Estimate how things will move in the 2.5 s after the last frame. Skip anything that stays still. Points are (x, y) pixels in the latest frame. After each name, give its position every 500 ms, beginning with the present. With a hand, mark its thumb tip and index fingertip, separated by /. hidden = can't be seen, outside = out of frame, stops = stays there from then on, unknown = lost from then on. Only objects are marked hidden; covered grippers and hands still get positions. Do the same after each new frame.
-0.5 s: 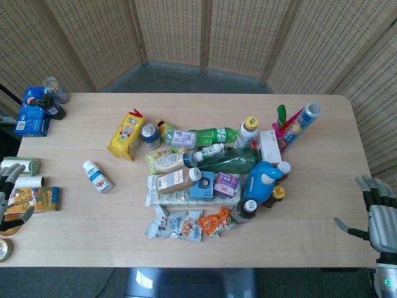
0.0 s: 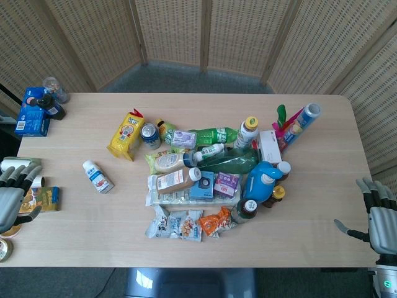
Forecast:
small white bottle with blue label: (99, 178) (99, 178) (99, 177) (101, 175) (95, 167) (79, 157)
left robot hand: (40, 207)/(40, 167) (63, 202)/(70, 168) (91, 190)/(99, 161) (103, 183)/(108, 162) (103, 173)/(101, 154) (90, 163)/(84, 142)
right robot hand: (335, 220)/(357, 180) (348, 224)/(375, 185) (363, 229)/(396, 191) (369, 232)/(396, 195) (363, 230)/(393, 192) (349, 227)/(376, 190)

